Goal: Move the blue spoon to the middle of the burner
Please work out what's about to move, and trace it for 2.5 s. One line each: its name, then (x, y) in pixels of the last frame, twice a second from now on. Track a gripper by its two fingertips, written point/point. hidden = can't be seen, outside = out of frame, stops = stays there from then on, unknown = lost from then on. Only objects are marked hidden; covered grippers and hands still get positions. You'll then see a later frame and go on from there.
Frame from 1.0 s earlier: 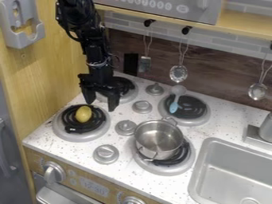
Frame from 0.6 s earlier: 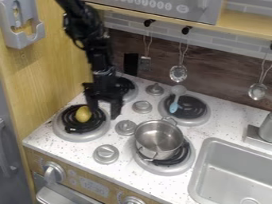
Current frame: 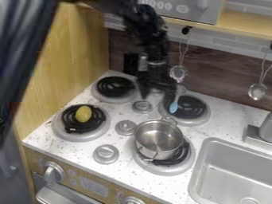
blue-handled spoon: (176, 98) (176, 98) (177, 99) (177, 100) (150, 98) (124, 96)
small metal skimmer: (179, 69) hidden hidden hidden hidden (193, 66)
black robot gripper: (144, 98)/(167, 105) (159, 103)/(182, 109) (163, 109)/(180, 114) (167, 115)/(178, 118) (141, 113)/(151, 116) (114, 110)/(124, 113)

